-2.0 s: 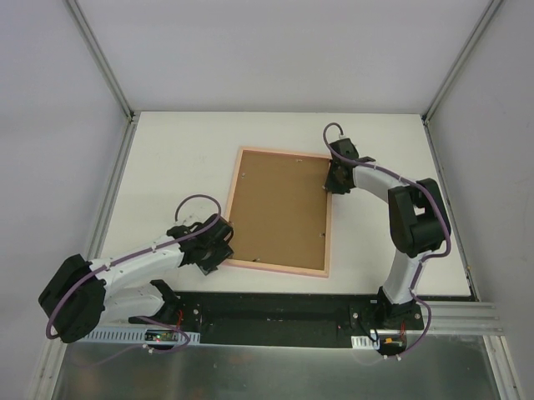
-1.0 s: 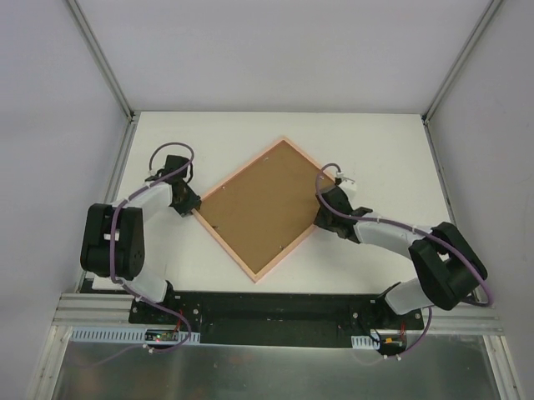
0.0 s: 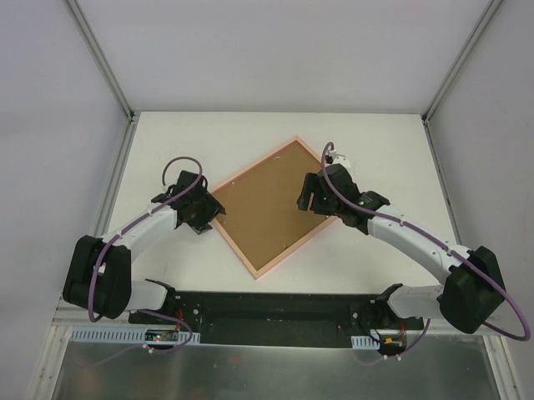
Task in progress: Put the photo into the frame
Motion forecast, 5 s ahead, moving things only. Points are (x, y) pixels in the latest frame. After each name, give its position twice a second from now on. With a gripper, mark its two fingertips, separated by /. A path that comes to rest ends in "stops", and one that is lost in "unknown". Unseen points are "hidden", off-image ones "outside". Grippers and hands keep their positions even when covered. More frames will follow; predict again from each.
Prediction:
pink picture frame: (278, 203) (278, 203) (278, 203) (276, 205) (267, 215) (259, 224) stops
robot's left gripper: (212, 225)/(224, 212) (213, 226)/(223, 214) (215, 223)/(218, 220) (209, 220)/(210, 218) (191, 213)/(193, 213) (190, 215)/(192, 214) (190, 210)/(194, 209) (191, 206)/(199, 204) (183, 217)/(191, 213) stops
robot's right gripper: (300, 201)/(321, 204) (301, 203)/(322, 206) (303, 206)/(325, 209) (316, 198)/(337, 202) (323, 185)/(345, 189) (314, 192)/(338, 193) (316, 217)/(340, 217) (313, 222)/(337, 221) (314, 226)/(334, 224) (318, 228)/(336, 225) (320, 228)/(335, 226)

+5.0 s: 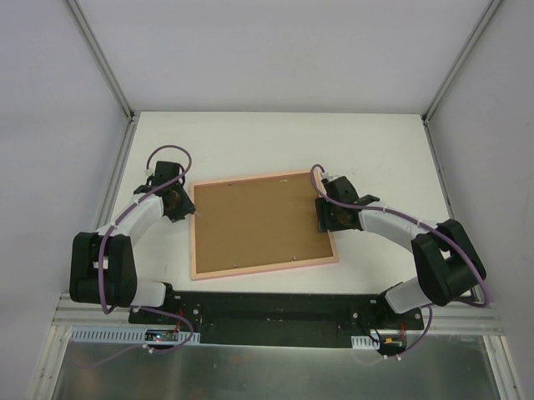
robot's left gripper: (184, 216)/(191, 212) (185, 216)/(192, 212) (185, 215)/(192, 211) (182, 218)/(190, 212) (180, 228)/(189, 219) (178, 206)/(192, 196) (181, 213)/(195, 205) (182, 212)/(194, 205) (185, 210)/(192, 205) stops
robot's right gripper: (320, 228)/(335, 226) (327, 225)/(329, 225) (323, 225)/(336, 224) (321, 225)/(336, 224) (324, 219)/(324, 219) stops

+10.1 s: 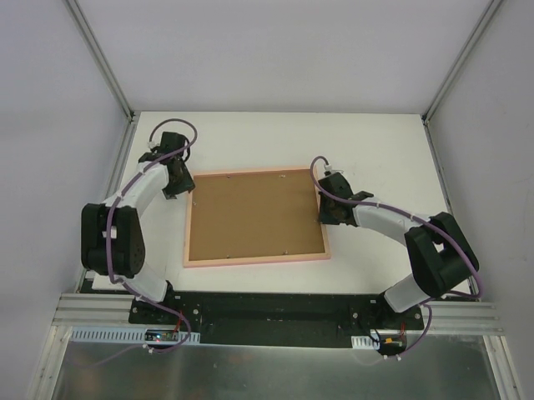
pink picture frame: (255, 216) (256, 216) (256, 216) (256, 216) (261, 214) (268, 223) (269, 218) (268, 215) (265, 214) (263, 214) (260, 215)
robot's left gripper: (176, 196)/(187, 191) (196, 217)/(207, 209) (222, 250)/(233, 241) (227, 263)/(239, 251) (233, 254)/(235, 251) (210, 229)/(211, 228) (212, 212)/(214, 212) (212, 211)/(213, 211) (210, 211)/(212, 210) (209, 210)/(211, 209) (207, 201)/(210, 200)
robot's right gripper: (323, 219)/(324, 219) (320, 213)/(329, 214) (324, 208)/(334, 209) (326, 207)/(336, 209) (327, 206)/(337, 208) (334, 209)/(346, 211) (322, 225)/(340, 224) (315, 221)/(332, 219) (321, 218)/(327, 217) (319, 219)/(324, 218) (314, 229)/(318, 229)

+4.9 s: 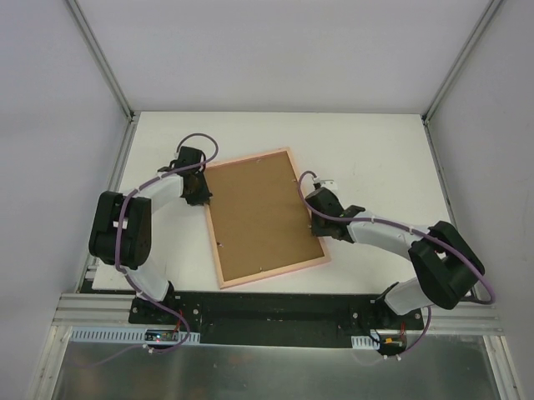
robot's left gripper: (207, 203)/(209, 202) (207, 196)/(216, 193) (206, 206)/(215, 203) (203, 209)/(211, 205) (201, 211)/(210, 207) (199, 217)/(210, 213) (208, 217)/(210, 216) (211, 222)/(212, 222) (213, 224)/(215, 224) (216, 223)/(218, 222) (213, 220)/(225, 215)
robot's right gripper: (315, 228)/(319, 228) (311, 231)/(320, 231) (307, 227)/(319, 224) (309, 229)/(317, 227) (312, 226)/(315, 226) (308, 227)/(320, 225) (301, 218)/(313, 216) (227, 238)/(240, 232) (216, 260)/(228, 250) (221, 260)/(226, 256) (230, 255)/(231, 255)

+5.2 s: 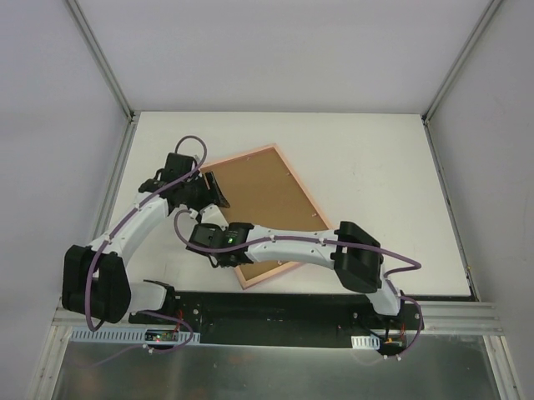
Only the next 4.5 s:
pink picture frame: (263, 213) (259, 210) (257, 208) (256, 206) (258, 206) (258, 207) (257, 208) (265, 197) (295, 179) (277, 196)
robot's left gripper: (213, 212)/(228, 204) (199, 212)/(214, 200) (211, 214)/(219, 203) (219, 199)/(221, 196) (221, 197)/(223, 193) (224, 196)/(227, 192) (222, 194)/(225, 189) (206, 159)/(222, 146) (194, 150)/(213, 138) (207, 190)/(226, 178)
robot's right gripper: (231, 253)/(231, 252) (231, 248)/(231, 248) (230, 244)/(231, 244) (225, 240)/(241, 229) (225, 240)/(242, 217) (231, 242)/(243, 219) (238, 232)/(239, 230) (261, 210)/(265, 207) (324, 176)/(329, 174) (317, 209)/(320, 210)

